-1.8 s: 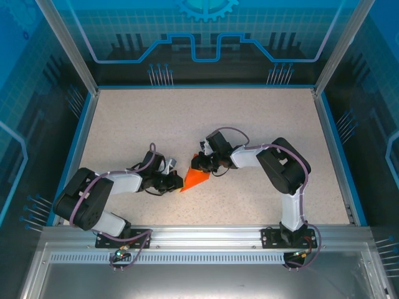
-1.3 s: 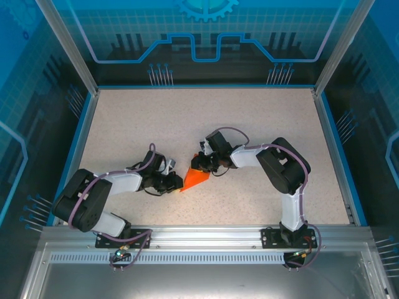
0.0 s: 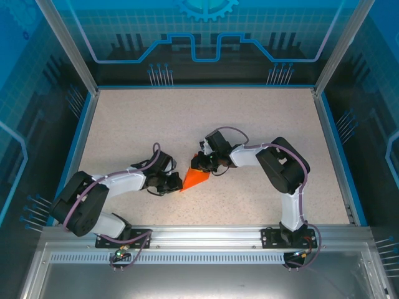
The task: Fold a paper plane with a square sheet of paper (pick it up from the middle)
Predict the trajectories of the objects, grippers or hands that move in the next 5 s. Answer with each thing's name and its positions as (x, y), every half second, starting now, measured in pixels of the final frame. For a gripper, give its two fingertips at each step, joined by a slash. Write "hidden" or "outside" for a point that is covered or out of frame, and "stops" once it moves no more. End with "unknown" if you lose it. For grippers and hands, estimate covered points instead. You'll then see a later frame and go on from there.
robot's left gripper: (180, 188)/(181, 188) (173, 188)/(177, 187) (188, 182)/(191, 180) (186, 186)/(189, 185) (182, 188)/(185, 187) (177, 190)/(180, 189) (186, 180)/(190, 178) (189, 181)/(191, 180) stops

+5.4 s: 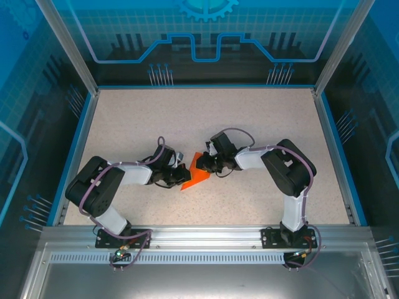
robot's right gripper: (197, 167)/(199, 168) (201, 162)/(204, 163) (203, 159)/(206, 160) (207, 155)/(209, 156) (210, 151)/(213, 153) (204, 153)/(207, 154) (196, 167)/(198, 167) (205, 161)/(207, 162) (212, 155)/(214, 157) (205, 153)/(207, 154) (197, 165)/(199, 166)

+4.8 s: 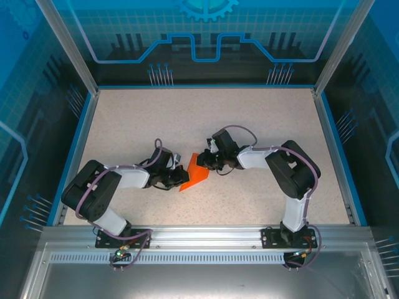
robot's left gripper: (188, 181)/(189, 180) (188, 184)/(189, 184) (189, 185)/(190, 184) (185, 187)/(189, 185) (189, 188)/(193, 186) (186, 192)/(190, 190) (182, 197)/(186, 196) (182, 182)/(186, 180) (191, 180)/(192, 179) stops

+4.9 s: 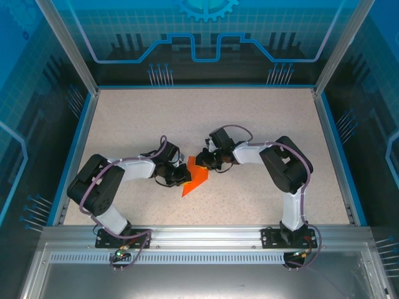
folded orange paper: (196, 173) (196, 173) (196, 173) (196, 173) (196, 173) (196, 173) (196, 173) (197, 173) (198, 172) (199, 171) (210, 166)
robot's left gripper: (190, 182)/(191, 181) (190, 182)/(190, 182) (190, 182)/(191, 181) (189, 170)/(193, 169) (188, 173)/(192, 172) (188, 175)/(191, 174) (188, 176)/(191, 175) (188, 175)/(191, 175) (188, 176)/(191, 175) (188, 172)/(191, 171) (176, 161)/(180, 160)
robot's right gripper: (196, 164)/(198, 165) (202, 155)/(205, 157) (204, 153)/(208, 154) (212, 164)/(217, 167) (206, 174)/(212, 177) (203, 176)/(209, 179) (202, 174)/(207, 177) (199, 171)/(204, 174) (196, 168)/(199, 170) (197, 169)/(198, 169) (213, 155)/(214, 155)

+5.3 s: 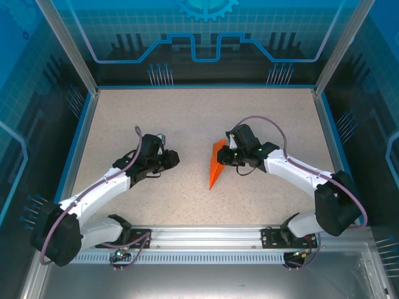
folded orange paper: (218, 161) (218, 160) (218, 154) (220, 155) (231, 168) (222, 172) (211, 170) stops
robot's left gripper: (172, 160)/(177, 158) (172, 163)/(177, 161) (174, 165)/(179, 163) (174, 166)/(180, 163) (167, 164)/(173, 162) (154, 165)/(162, 161) (158, 170)/(166, 166) (174, 167)/(182, 163) (177, 167)/(185, 163) (180, 169)/(188, 165) (187, 169)/(195, 165)
robot's right gripper: (218, 158)/(220, 158) (217, 151)/(219, 152) (219, 150)/(220, 151) (221, 151)/(223, 151) (227, 155)/(228, 155) (219, 165)/(222, 164) (199, 158)/(213, 157) (216, 165)/(223, 166) (222, 168)/(224, 169) (222, 172)/(223, 173) (225, 170)/(229, 173)

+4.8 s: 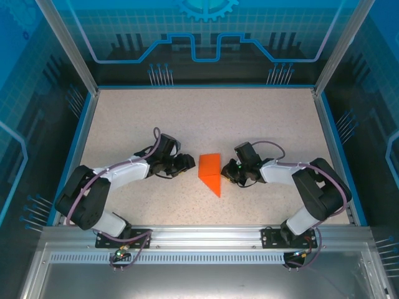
robot's left gripper: (186, 170)/(194, 166) (188, 169)/(196, 165) (190, 170)/(198, 166) (193, 170)/(201, 165) (196, 172)/(204, 168) (203, 174)/(208, 171) (207, 171)/(208, 171) stops
robot's right gripper: (222, 174)/(224, 176) (223, 167)/(223, 167) (214, 176)/(214, 176) (220, 180)/(220, 180) (218, 179)/(218, 179) (219, 179)/(219, 179) (220, 177)/(222, 178) (219, 172)/(226, 171) (211, 188)/(218, 182) (211, 183)/(215, 180) (213, 182)/(215, 180)

